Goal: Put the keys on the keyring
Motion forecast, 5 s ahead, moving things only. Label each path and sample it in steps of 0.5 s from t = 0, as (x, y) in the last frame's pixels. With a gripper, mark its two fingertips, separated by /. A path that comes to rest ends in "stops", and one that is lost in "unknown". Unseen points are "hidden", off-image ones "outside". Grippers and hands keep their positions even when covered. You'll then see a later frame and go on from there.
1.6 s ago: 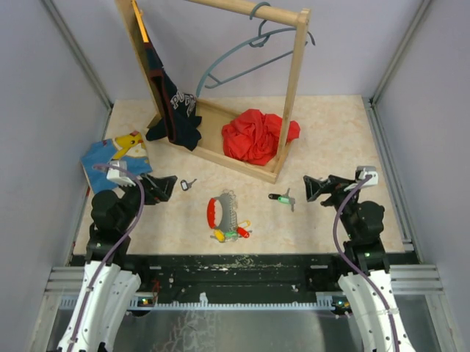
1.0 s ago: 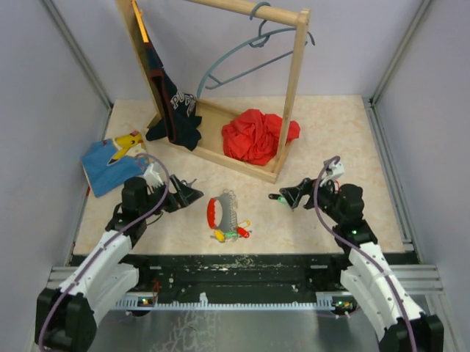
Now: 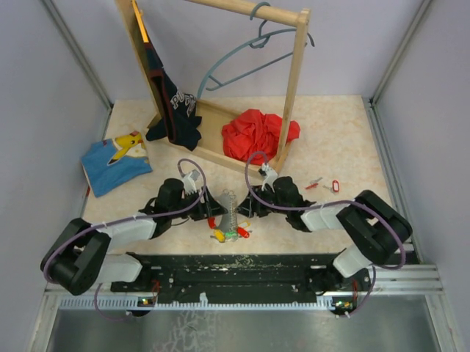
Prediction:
metal key holder with red handle and tagged keys: (225, 217) (224, 217) (222, 218) (221, 217) (221, 216) (220, 209) (223, 207) (228, 213) stops
robot's left gripper: (217, 213)/(227, 211) (218, 219)/(226, 216) (218, 219)/(225, 216) (217, 217)/(225, 213) (220, 216)/(223, 215) (220, 209)/(220, 209) (218, 195)/(218, 195) (215, 201)/(226, 204) (227, 206)/(240, 212) (227, 204)/(240, 210) (220, 199)/(235, 205)
robot's right gripper: (235, 210)/(244, 208) (224, 215)/(231, 213) (224, 214)/(227, 213) (228, 217)/(232, 215) (225, 217)/(229, 215) (226, 207)/(232, 200) (242, 210)/(251, 194) (244, 212)/(254, 199) (251, 205)/(264, 195) stops

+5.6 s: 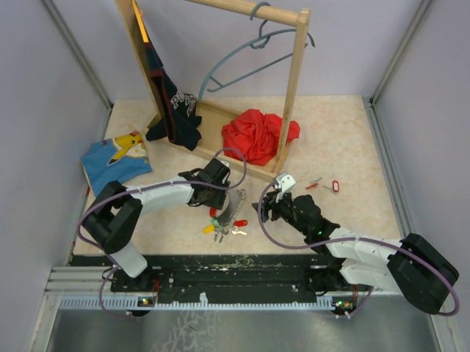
robot's left gripper: (208, 202)/(220, 205) (213, 202)/(218, 204) (212, 195)/(217, 196) (211, 193)/(216, 195) (211, 194)/(216, 195) (211, 194)/(216, 196) (211, 194)/(216, 196) (211, 195)/(216, 197) (210, 197)/(215, 198) stops
robot's right gripper: (253, 203)/(266, 194) (250, 207)/(262, 197) (245, 214)/(254, 204) (238, 211)/(242, 204) (235, 217)/(238, 211) (230, 215)/(232, 210) (228, 215)/(231, 209) (230, 210)/(231, 208) (230, 211)/(230, 211) (234, 210)/(234, 210) (230, 203)/(230, 203)

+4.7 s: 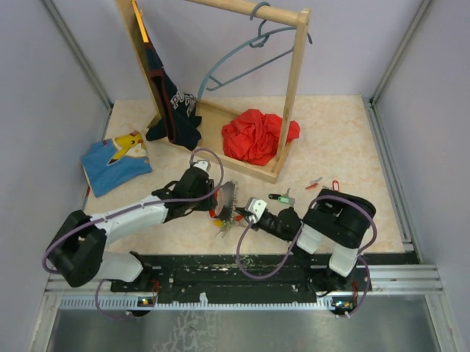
metal key holder with red handle and tagged keys: (225, 205) (227, 207) (228, 209) (227, 209) (226, 210) (226, 211) (227, 212) (226, 216) (227, 226) stops
robot's left gripper: (208, 202)/(215, 202) (200, 197)/(214, 200) (213, 197)/(223, 208) (225, 207)/(229, 217) (228, 211)/(230, 215) (232, 210)/(232, 214) (232, 212)/(233, 216) stops

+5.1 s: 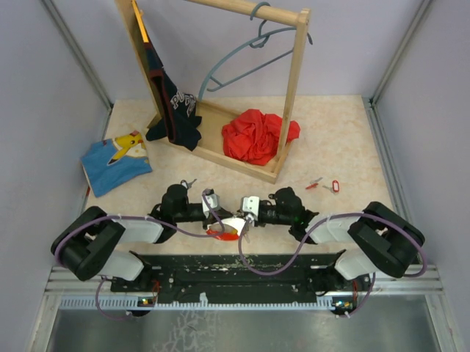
metal key holder with red handle and tagged keys: (228, 228) (228, 226) (228, 218) (228, 214) (228, 214) (228, 214) (228, 215) (228, 215) (227, 215) (227, 213) (229, 210)
robot's left gripper: (233, 216)/(233, 216) (232, 214)/(232, 214) (226, 202)/(229, 209) (226, 201)/(230, 210) (227, 207)/(230, 216) (231, 210)/(232, 216) (233, 213)/(233, 215) (233, 216)/(233, 216) (230, 216)/(230, 216) (228, 212)/(228, 212) (228, 212)/(228, 212)
robot's right gripper: (236, 215)/(237, 212) (236, 213)/(236, 213) (234, 209)/(234, 209) (233, 210)/(233, 210) (233, 207)/(233, 207) (232, 210)/(232, 209) (232, 212)/(232, 212) (233, 213)/(233, 213) (237, 201)/(238, 198) (231, 217)/(232, 213) (238, 218)/(239, 210)

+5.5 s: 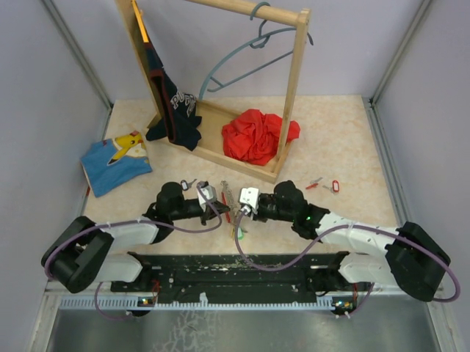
metal key holder with red handle and tagged keys: (231, 207) (227, 212) (225, 215) (227, 213) (228, 212) (225, 211) (223, 212) (221, 208) (223, 210) stops
robot's left gripper: (230, 209)/(230, 209) (230, 215)/(230, 215) (230, 217)/(230, 217) (229, 211)/(230, 215) (221, 206)/(223, 211) (223, 204)/(225, 211) (224, 206)/(224, 208) (224, 207)/(224, 207) (227, 210)/(227, 210) (229, 214)/(229, 214) (229, 215)/(229, 215)
robot's right gripper: (239, 209)/(240, 204) (233, 212)/(234, 206) (231, 216)/(231, 211) (231, 211)/(231, 210) (229, 204)/(229, 204) (225, 202)/(225, 202) (224, 206)/(224, 206) (228, 207)/(228, 205) (236, 209)/(236, 204) (232, 216)/(232, 211) (229, 214)/(229, 211)

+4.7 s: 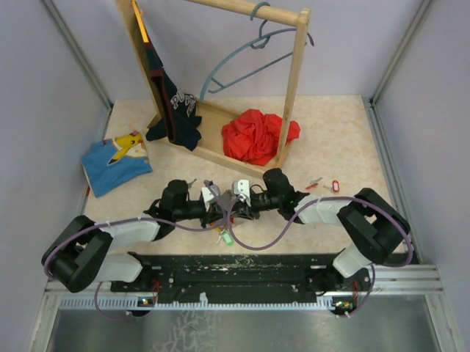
robot's left gripper: (229, 215)/(229, 215) (229, 216)/(229, 216) (227, 211)/(228, 215) (222, 209)/(223, 214) (224, 209)/(225, 214) (224, 208)/(226, 213) (225, 211)/(225, 211) (229, 212)/(229, 212) (229, 217)/(229, 217) (229, 217)/(229, 217) (224, 211)/(226, 215)

